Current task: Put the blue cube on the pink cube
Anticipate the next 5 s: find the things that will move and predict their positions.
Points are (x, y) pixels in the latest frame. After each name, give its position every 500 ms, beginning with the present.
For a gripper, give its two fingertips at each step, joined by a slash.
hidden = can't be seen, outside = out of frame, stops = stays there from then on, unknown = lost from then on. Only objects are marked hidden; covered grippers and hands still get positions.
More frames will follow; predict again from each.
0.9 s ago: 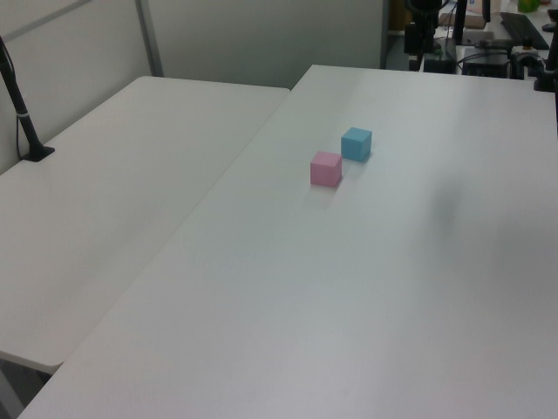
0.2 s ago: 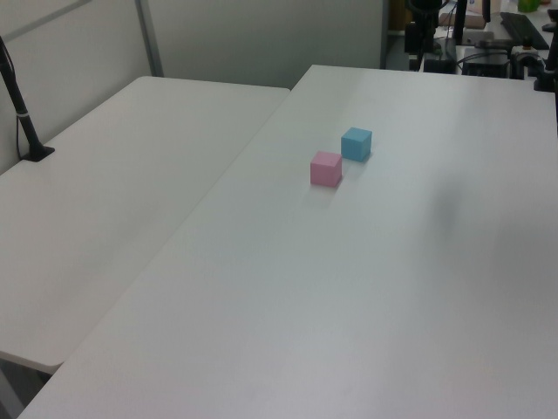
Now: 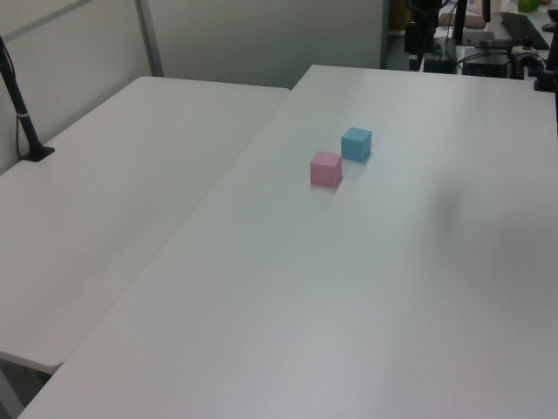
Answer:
blue cube: (357, 144) (357, 144) (357, 144) (357, 144) (357, 144) (349, 134) (330, 141) (323, 148) stops
gripper: (428, 54)/(416, 70) (411, 59)/(397, 75) (382, 107)/(368, 125) (375, 120)/(360, 138) (371, 131)/(357, 150) (362, 134)/(350, 146) (341, 132)/(330, 143) (336, 141)/(324, 154) (342, 119)/(324, 138) (380, 76)/(362, 95) (426, 59)/(409, 76)

